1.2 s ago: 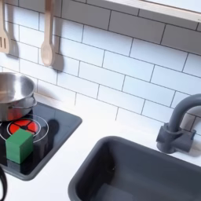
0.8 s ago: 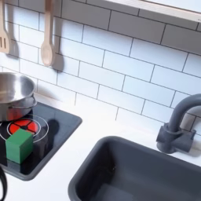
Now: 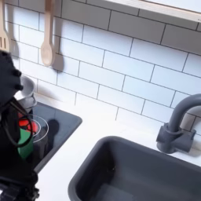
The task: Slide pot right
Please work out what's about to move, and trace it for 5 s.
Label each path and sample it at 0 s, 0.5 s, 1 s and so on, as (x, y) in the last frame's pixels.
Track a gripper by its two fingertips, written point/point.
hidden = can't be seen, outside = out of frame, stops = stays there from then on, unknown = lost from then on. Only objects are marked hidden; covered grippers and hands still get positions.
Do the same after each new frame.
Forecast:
gripper: outside outside/(18, 175) outside/(23, 143) outside/(27, 117) outside/(24, 102) outside/(22, 92) outside/(17, 88) outside/(15, 90) outside/(17, 85) outside/(17, 87) outside/(16, 97)

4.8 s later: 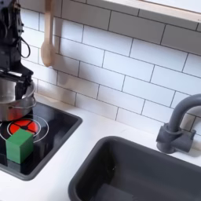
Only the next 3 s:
steel pot: (4, 97) (4, 97) (7, 100) (12, 105) (19, 111) (27, 117) (33, 121)
green cube: (19, 146) (19, 146) (19, 146) (19, 146) (19, 146) (20, 149) (22, 153)
gripper: outside/(16, 93) outside/(16, 98) outside/(16, 106) (3, 103)/(25, 109) (10, 108)/(33, 115) (17, 114)/(40, 122) (24, 119)/(46, 127)

